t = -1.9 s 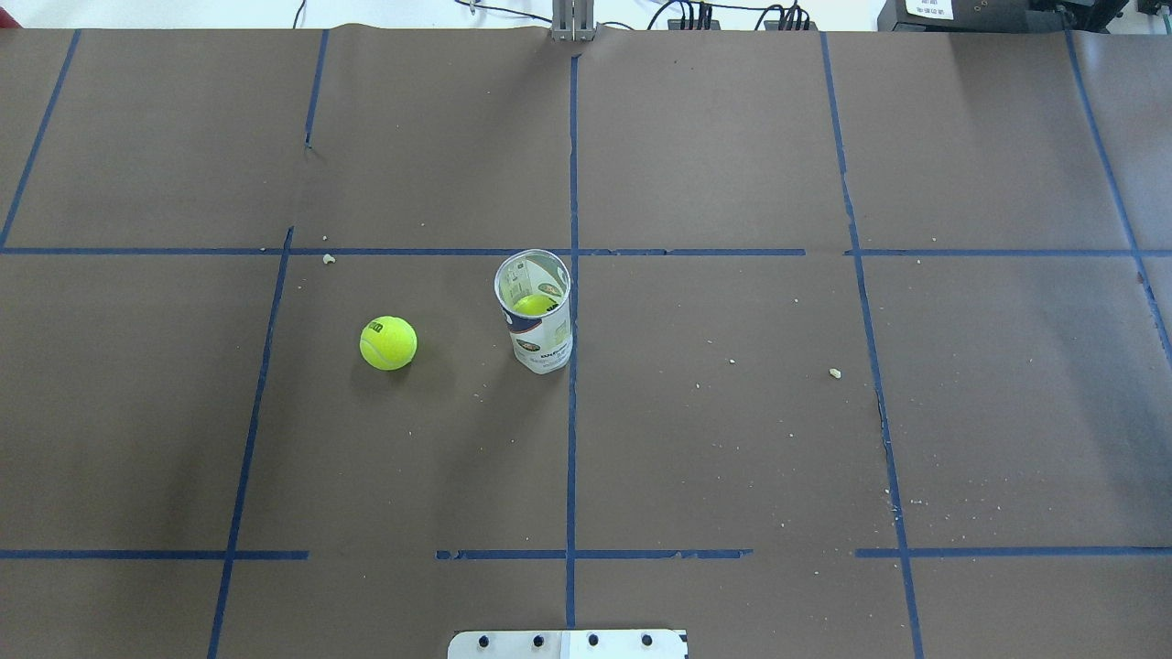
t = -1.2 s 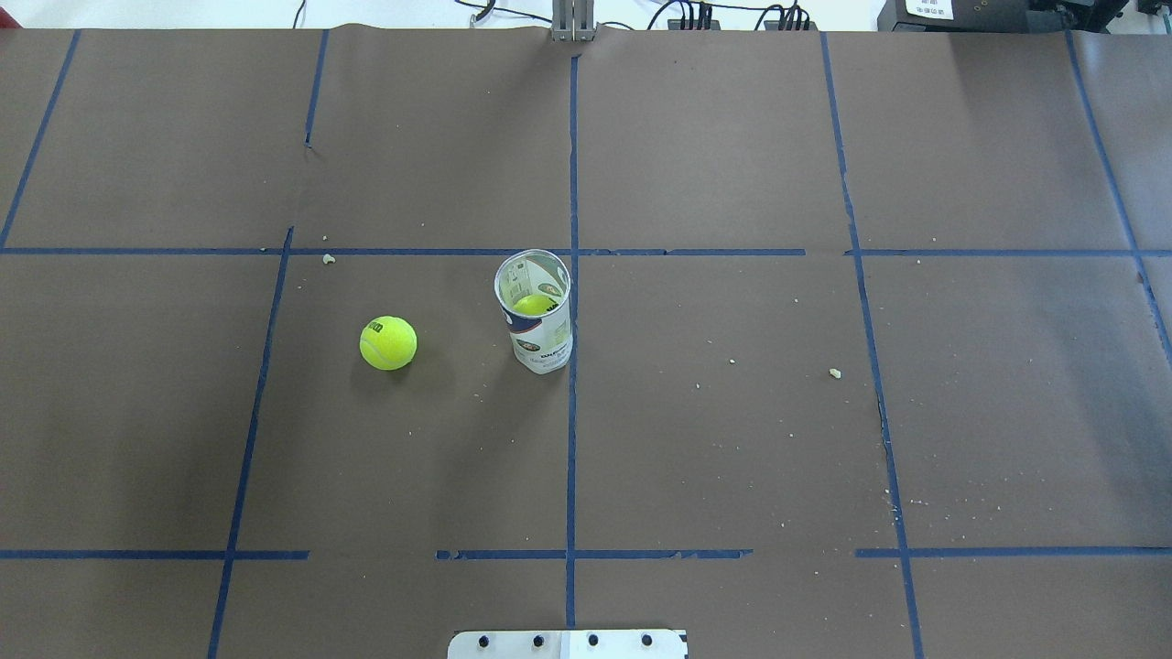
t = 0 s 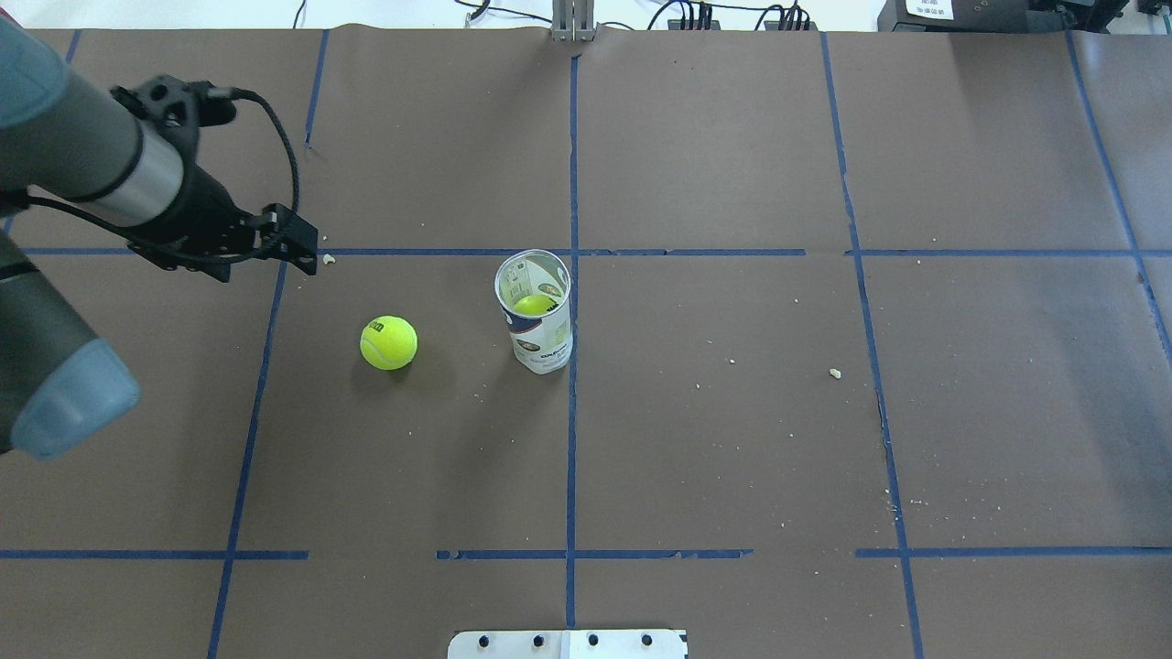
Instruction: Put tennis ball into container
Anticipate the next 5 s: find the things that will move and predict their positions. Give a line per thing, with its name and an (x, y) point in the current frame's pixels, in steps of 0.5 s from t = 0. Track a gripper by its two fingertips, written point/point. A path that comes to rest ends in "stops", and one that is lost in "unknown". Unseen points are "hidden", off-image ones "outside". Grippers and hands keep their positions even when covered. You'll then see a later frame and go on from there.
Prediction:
yellow tennis ball: (388, 342) (388, 342) (388, 342) (388, 342) (388, 342) (388, 342) (386, 342) (358, 299) (312, 202) (438, 208) (510, 229)
robot's left gripper: (226, 272)/(305, 266) (319, 321)/(390, 316) (344, 340)/(412, 336) (347, 343)/(414, 340) (355, 340)/(421, 337) (355, 339)/(421, 337) (359, 340)/(415, 337) (335, 293)/(385, 294) (286, 200)/(350, 199) (395, 203)/(462, 189) (494, 238)/(554, 222)

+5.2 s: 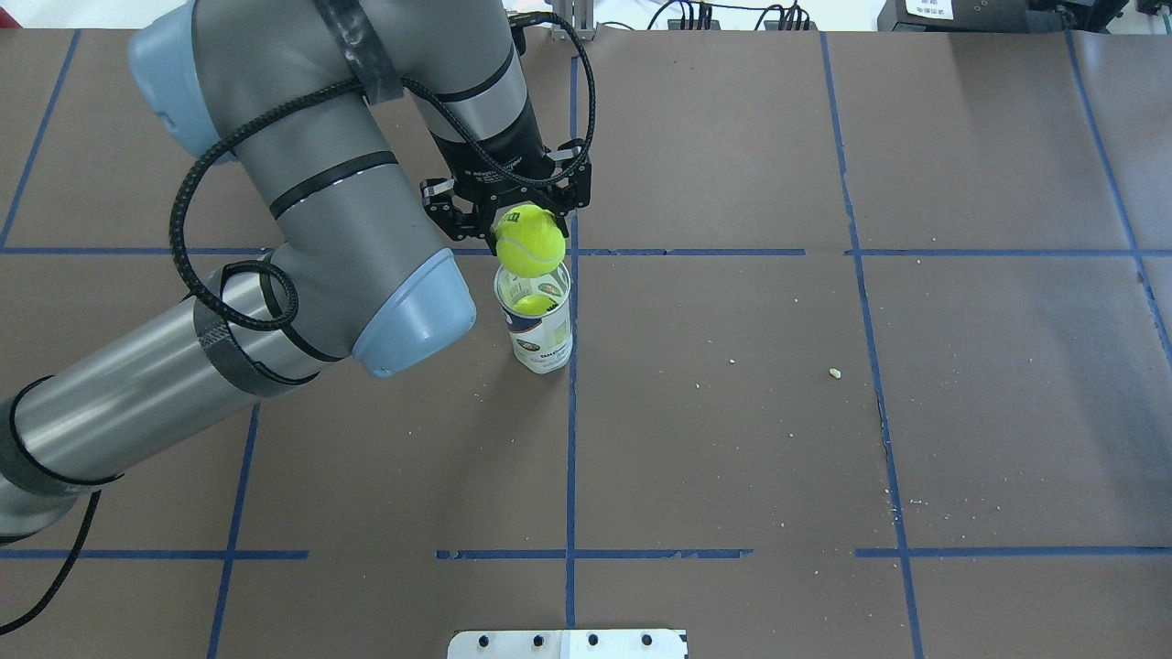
yellow tennis ball: (529, 242) (532, 265) (533, 288) stops
robot's left gripper: (500, 248)/(559, 233) (503, 265)/(562, 250) (487, 271)/(571, 251) (461, 277)/(550, 259) (337, 181)/(425, 176) (14, 105)/(98, 112) outside outside outside outside outside

